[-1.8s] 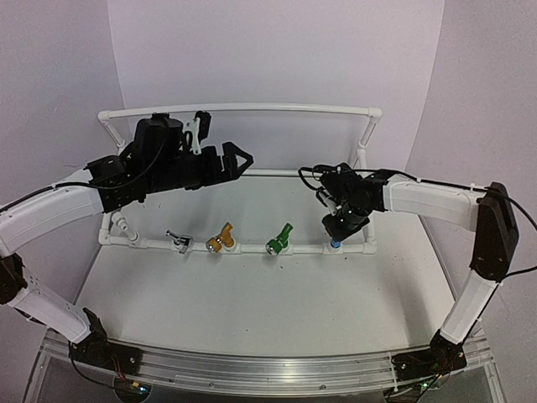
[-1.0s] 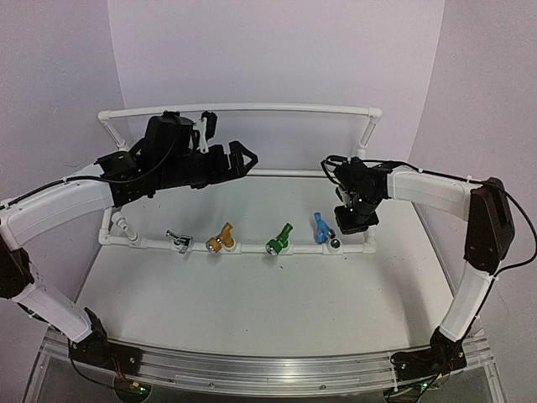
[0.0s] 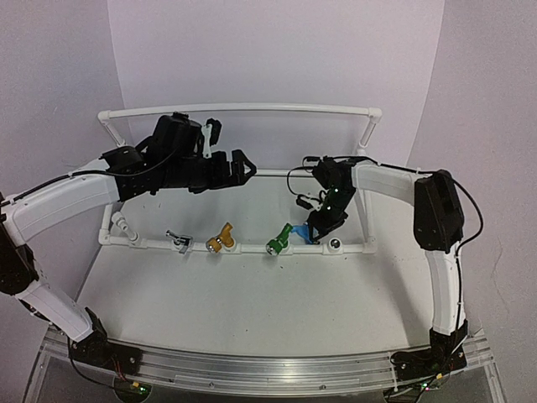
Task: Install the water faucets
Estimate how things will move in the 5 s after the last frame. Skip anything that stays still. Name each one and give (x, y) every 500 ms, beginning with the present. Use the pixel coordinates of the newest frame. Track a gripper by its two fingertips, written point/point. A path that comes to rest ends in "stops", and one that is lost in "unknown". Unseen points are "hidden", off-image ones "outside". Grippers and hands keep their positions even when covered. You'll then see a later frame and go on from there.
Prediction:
blue faucet: (305, 233) (305, 206) (305, 179) (297, 147) (281, 130) (284, 165) (283, 195) (279, 208) (279, 209) (279, 210) (271, 182)
left gripper: (256, 167)/(256, 172) (251, 159)/(251, 164) (246, 151)/(246, 156) (247, 141)/(247, 146) (240, 135)/(244, 146) (227, 147)/(234, 164) (258, 153)/(255, 169) (267, 158)/(259, 180) (274, 170)/(261, 189) (280, 183)/(263, 197) (273, 162)/(257, 177)
right gripper: (310, 238)/(317, 243) (309, 214)/(316, 218) (309, 190)/(315, 194) (301, 160)/(306, 164) (288, 145)/(291, 152) (296, 177)/(300, 191) (294, 195)/(301, 214) (289, 204)/(299, 222) (289, 205)/(298, 223) (289, 205)/(298, 223) (306, 171)/(306, 215)

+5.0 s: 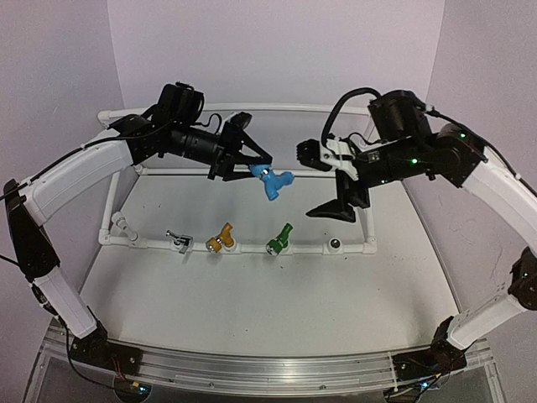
blue faucet: (270, 180) (260, 155) (256, 147) (255, 146) (254, 146) (251, 145) (265, 154) (303, 175) (341, 196) (342, 220) (334, 238)
left gripper: (272, 160)/(256, 175) (258, 139)/(246, 155) (252, 134)/(244, 151) (252, 134)/(247, 152) (250, 134)/(246, 152) (247, 134)/(244, 151) (242, 132)/(237, 152) (234, 126)/(224, 153) (226, 120)/(210, 154) (220, 121)/(202, 155) (216, 123)/(196, 155)
right gripper: (307, 168)/(306, 214) (307, 136)/(297, 175) (278, 147)/(274, 176) (267, 143)/(264, 164) (262, 143)/(261, 158) (260, 143)/(258, 157) (274, 151)/(272, 164) (313, 171)/(310, 184) (351, 190)/(348, 204) (351, 214)/(348, 226) (342, 232)/(339, 242)

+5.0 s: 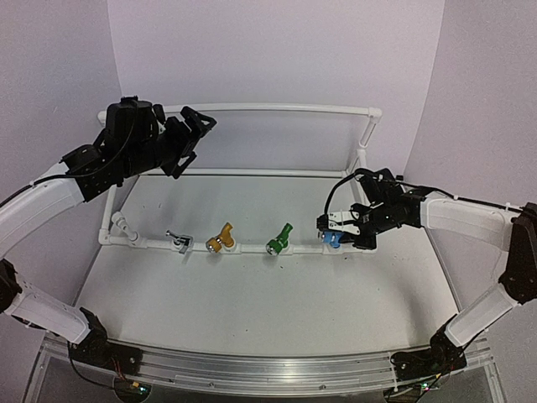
left gripper: (216, 123)/(196, 155) (215, 122)/(195, 155) (214, 122)/(195, 155) (213, 122)/(193, 155) (210, 121)/(189, 155) (209, 122)/(187, 156) (210, 125)/(188, 158) (210, 127)/(188, 160) stops

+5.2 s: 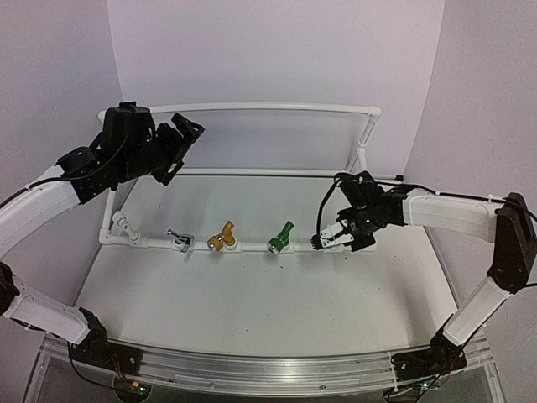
blue faucet: (331, 241) (328, 244) (323, 203) (315, 110) (293, 109) (284, 112) (283, 120) (284, 135) (288, 150) (292, 166) (294, 176)
left gripper: (204, 129)/(183, 163) (203, 131)/(182, 165) (221, 134)/(205, 159) (258, 139)/(257, 145) (277, 128)/(283, 137) (282, 127)/(290, 138) (276, 139)/(285, 150) (273, 152)/(282, 164) (275, 165)/(283, 179) (277, 177)/(284, 194) (281, 185)/(285, 205)
right gripper: (336, 236)/(340, 243) (331, 238)/(336, 246) (326, 198)/(329, 205) (318, 109)/(318, 114) (298, 109)/(296, 115) (290, 112)/(287, 118) (297, 124)/(294, 132) (301, 142)/(299, 152) (297, 157)/(295, 168) (293, 172)/(290, 183) (290, 182)/(288, 193)

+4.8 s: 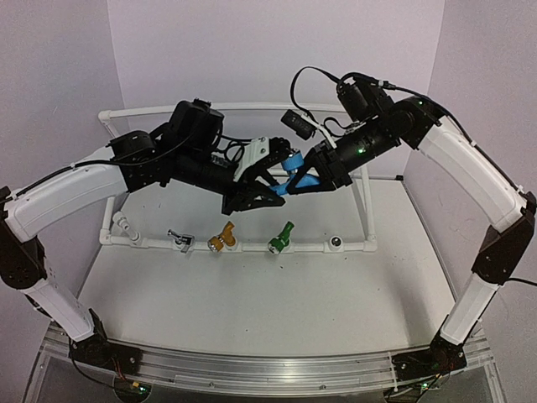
blue faucet: (294, 175) (306, 187) (331, 215) (332, 229) (331, 233) (330, 237) (331, 236) (338, 238) (341, 240) (339, 232) (337, 234)
left gripper: (279, 185)/(284, 202) (275, 182)/(277, 197) (254, 166)/(253, 171) (241, 150)/(241, 156) (240, 150)/(240, 156) (239, 150)/(239, 155) (236, 148)/(236, 154) (229, 146)/(229, 152) stops
right gripper: (290, 181)/(288, 192) (305, 191)/(302, 202) (336, 215)/(332, 225) (337, 226)/(335, 235) (335, 230)/(334, 239) (333, 233)/(333, 243) (334, 233)/(333, 243) (341, 234)/(340, 244) (346, 235)/(345, 245) (344, 228)/(343, 237) (342, 230)/(342, 240)

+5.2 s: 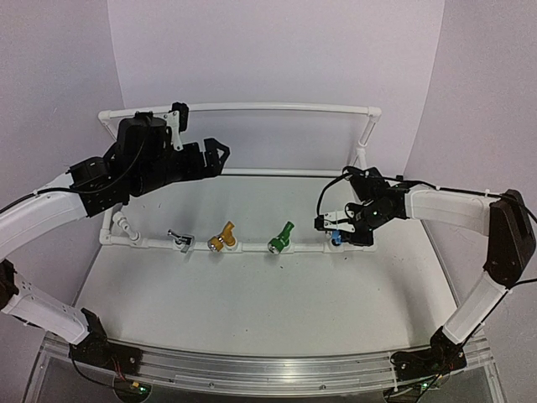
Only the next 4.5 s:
left gripper: (229, 149)/(229, 154) (228, 152)/(228, 158) (226, 156)/(226, 161) (226, 158)/(227, 164) (228, 158)/(229, 163) (230, 158)/(231, 163) (234, 158)/(235, 163) stops

